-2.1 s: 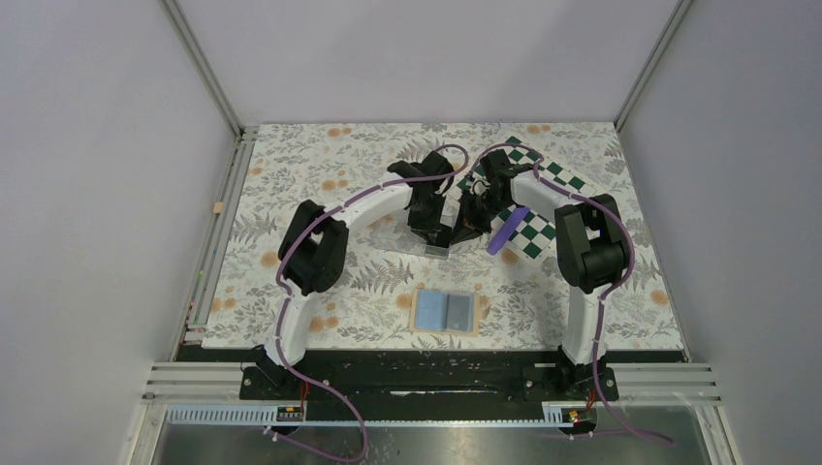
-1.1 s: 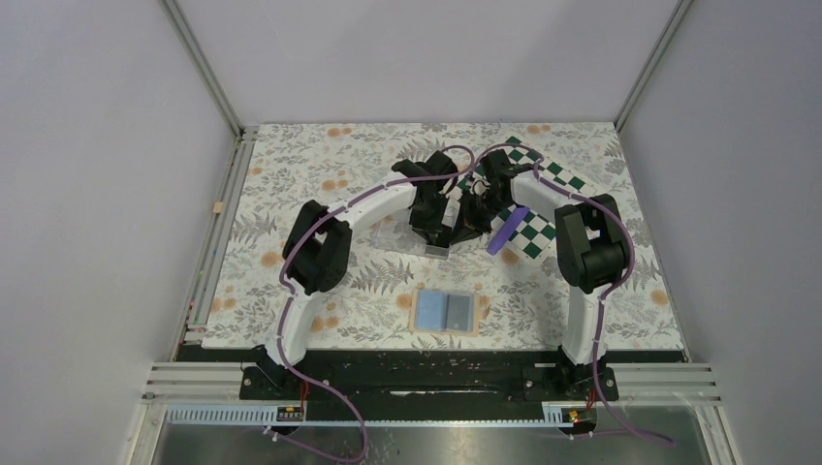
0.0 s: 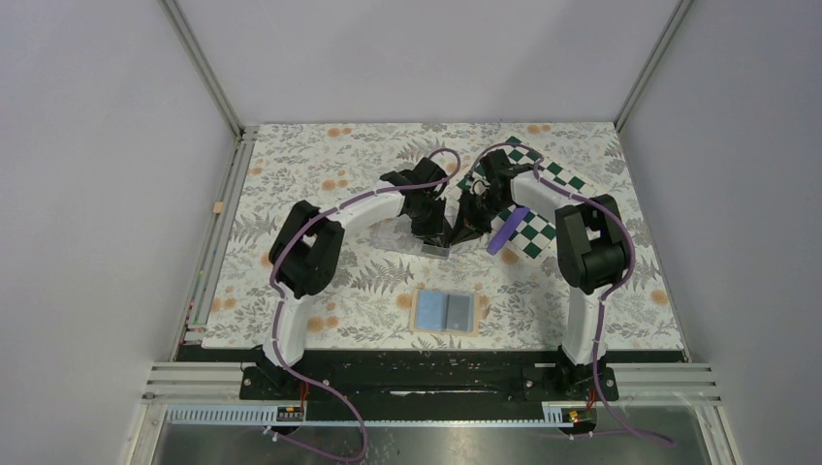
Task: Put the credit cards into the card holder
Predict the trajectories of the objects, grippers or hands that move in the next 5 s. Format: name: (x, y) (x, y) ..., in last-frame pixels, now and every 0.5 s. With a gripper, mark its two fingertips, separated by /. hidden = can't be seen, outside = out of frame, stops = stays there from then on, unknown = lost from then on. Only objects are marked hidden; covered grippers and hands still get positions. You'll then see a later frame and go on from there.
black credit card: (438, 238) (428, 227) (429, 249) (431, 267) (430, 267) (440, 276) (450, 285) (454, 289) (454, 293) (451, 297) (451, 305)
robot's left gripper: (441, 244)/(441, 244) (430, 216)/(430, 216) (428, 281)/(428, 281) (435, 281)/(435, 280) (436, 279)/(436, 279) (418, 286)/(426, 282) (402, 309)/(410, 306) (404, 315)/(409, 314) (409, 315)/(410, 314) stops
robot's right gripper: (450, 242)/(451, 243) (451, 223)/(469, 228) (453, 265)/(461, 271) (440, 262)/(442, 265) (434, 265)/(434, 266) (439, 275)/(439, 275) (453, 286)/(453, 286) (456, 288)/(456, 288) (455, 293)/(455, 293) (452, 294)/(452, 294) (452, 306)/(452, 306)

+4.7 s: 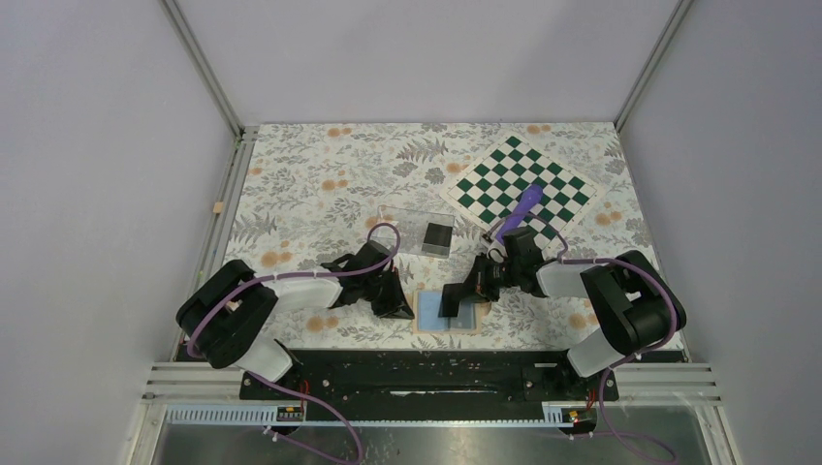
black credit card: (451, 301) (452, 309) (447, 313) (454, 315) (457, 316) (450, 317) (447, 318) (449, 318) (452, 315) hidden hidden
tan card holder with blue sleeves: (447, 311) (448, 312) (450, 314) (457, 316) (461, 317) (459, 319) (460, 321) (463, 321) (466, 320) (444, 312) (419, 311)
robot's left gripper: (413, 315)/(413, 315) (414, 316)/(414, 316) (416, 316)/(416, 316) (419, 316)/(419, 316) (425, 317)/(425, 317) (428, 317)/(428, 317) (418, 319)/(433, 313) (432, 315)/(444, 307) (443, 314)/(452, 309) (423, 310)/(424, 309) (398, 305)/(399, 305)
robot's right gripper: (453, 299)/(453, 299) (453, 310)/(453, 310) (449, 312)/(449, 312) (448, 313)/(459, 317) (449, 314)/(468, 317) (445, 320)/(455, 321) (443, 317)/(461, 317) (465, 326)/(468, 326) (465, 327)/(466, 327) (451, 310)/(466, 308) (448, 306)/(467, 302)

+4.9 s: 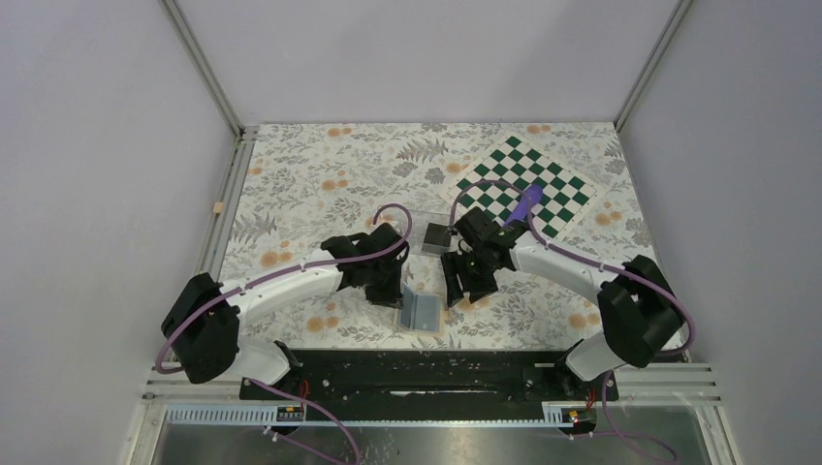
robot's left gripper: (400, 305)/(401, 305) (397, 309)/(398, 309) (416, 309)/(433, 310) (433, 325)/(450, 324) (427, 323)/(434, 322) (421, 331)/(427, 331) (425, 327)/(437, 325) (436, 312)/(445, 310) (435, 312)/(439, 312) (421, 312)/(434, 311) (419, 309)/(431, 307)
robot's right gripper: (449, 304)/(469, 301) (451, 309)/(456, 308) (449, 309)/(449, 309) (447, 313)/(447, 313) (432, 307)/(432, 307) (427, 304)/(433, 304) (425, 305)/(425, 305) stops

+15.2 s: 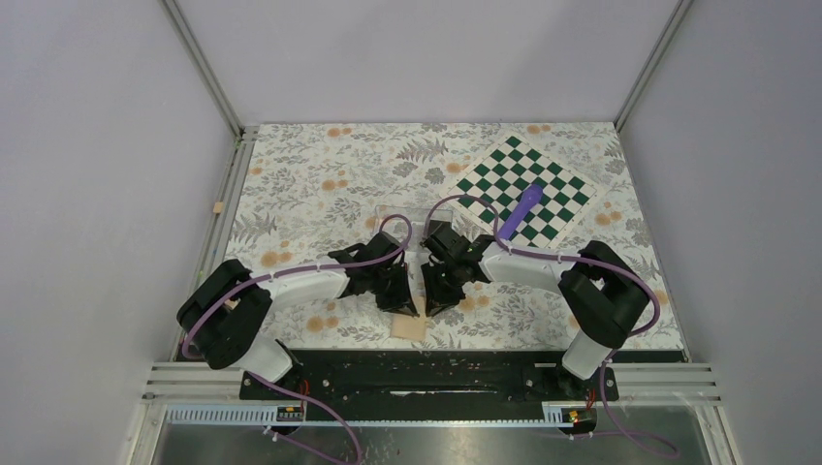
robot's right gripper: (428, 313)/(431, 312) (427, 311)/(428, 311) (421, 314)/(421, 314) (416, 317)/(416, 317) (417, 317)/(417, 317) (415, 320)/(415, 320) (418, 318)/(418, 318) (419, 318)/(419, 318) (416, 307)/(416, 307) (422, 305)/(422, 305) (425, 308)/(425, 308)

